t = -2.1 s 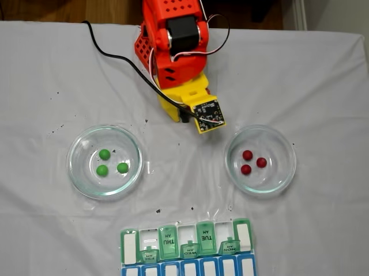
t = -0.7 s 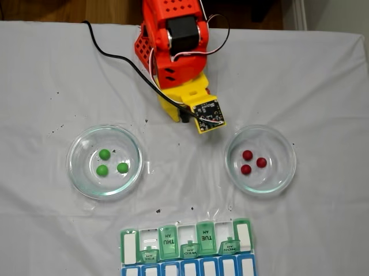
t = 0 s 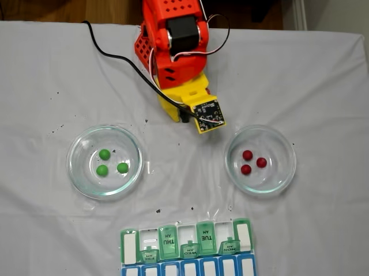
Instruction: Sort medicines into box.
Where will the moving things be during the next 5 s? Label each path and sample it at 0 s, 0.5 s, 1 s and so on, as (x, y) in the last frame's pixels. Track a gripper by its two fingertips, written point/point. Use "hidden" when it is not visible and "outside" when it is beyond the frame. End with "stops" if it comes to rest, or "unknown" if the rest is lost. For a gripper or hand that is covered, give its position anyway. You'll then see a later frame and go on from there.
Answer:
gripper: (174, 109)/(177, 108) (174, 109)/(177, 108) (174, 109)/(177, 108) (174, 109)/(177, 108) (176, 109)/(178, 108) (196, 128)/(196, 128) (232, 138)/(232, 138) (258, 151)/(258, 151) (252, 154)/(258, 159) (255, 147)/(269, 159) (252, 147)/(266, 160)

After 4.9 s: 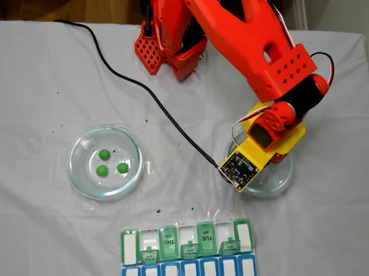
gripper: (252, 147)/(267, 159) (252, 150)/(265, 162) (251, 151)/(267, 166) (249, 152)/(264, 166) (250, 147)/(263, 158) (249, 140)/(261, 150) (249, 139)/(256, 144) (249, 138)/(254, 142) (253, 158)/(258, 163) (240, 202)/(246, 207) (225, 225)/(229, 231)

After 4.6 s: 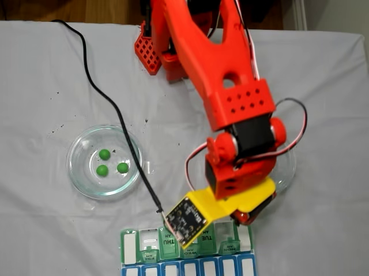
red pill: hidden hidden hidden hidden (244, 147) (244, 147) hidden hidden (240, 150) (239, 151) (237, 155)
gripper: (233, 210)/(238, 216) (225, 226)/(230, 232) (224, 231)/(231, 241) (231, 218)/(244, 233) (256, 158)/(257, 159) (248, 141)/(256, 147) (235, 145)/(245, 153) (234, 137)/(244, 146) (233, 129)/(245, 137) (231, 126)/(235, 129) (238, 145)/(243, 149)

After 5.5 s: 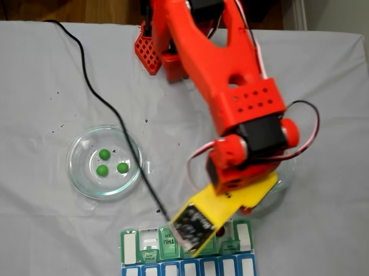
gripper: (226, 194)/(231, 198) (189, 233)/(194, 239) (183, 241)/(189, 249) (190, 230)/(197, 240) (247, 160)/(247, 160) (240, 148)/(246, 152) (233, 154)/(246, 162) (226, 149)/(238, 155) (226, 145)/(227, 145) (229, 143)/(246, 156) (237, 134)/(250, 148)

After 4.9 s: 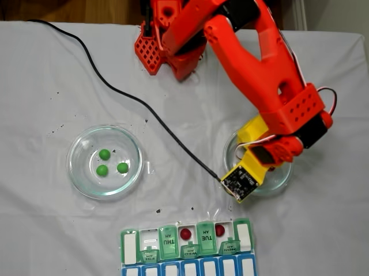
gripper: (235, 135)/(248, 150) (241, 125)/(252, 138) (240, 120)/(242, 123) (231, 121)/(238, 129) (233, 132)/(244, 144) (226, 136)/(237, 148) (226, 130)/(235, 140) (226, 130)/(230, 135) (226, 127)/(229, 131) (248, 138)/(252, 143) (197, 204)/(200, 212)

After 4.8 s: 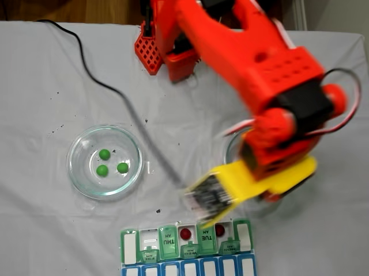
gripper: (247, 186)/(252, 192) (168, 204)/(171, 210) (149, 235)/(151, 242) (145, 240)/(148, 246) (142, 240)/(152, 259) (128, 211)/(128, 212) (107, 157)/(107, 157) (109, 153)/(113, 164) (110, 156)/(115, 171) (116, 157)/(122, 176) (120, 155)/(127, 175)

